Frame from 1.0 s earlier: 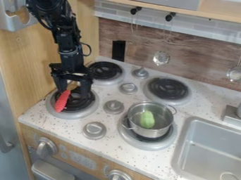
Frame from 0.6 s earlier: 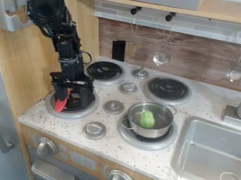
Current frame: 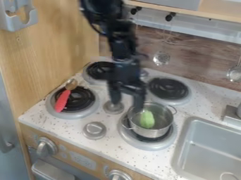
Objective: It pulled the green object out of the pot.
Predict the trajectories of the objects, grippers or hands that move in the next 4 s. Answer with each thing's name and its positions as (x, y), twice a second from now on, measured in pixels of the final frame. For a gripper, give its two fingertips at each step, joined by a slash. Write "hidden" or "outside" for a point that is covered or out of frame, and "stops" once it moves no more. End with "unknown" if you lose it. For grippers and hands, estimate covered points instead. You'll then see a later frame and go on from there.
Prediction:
green toy vegetable: (147, 120) (148, 120) (150, 120) (154, 120) (160, 105) (131, 73) (120, 79) (116, 82) (112, 86)
black robot gripper: (115, 104)/(138, 111) (134, 110)/(156, 120) (139, 118)/(161, 128) (146, 120)/(163, 128) (152, 107)/(167, 113) (124, 77)/(138, 80) (112, 82)/(125, 85) (107, 86)/(123, 89) (101, 89)/(120, 93)

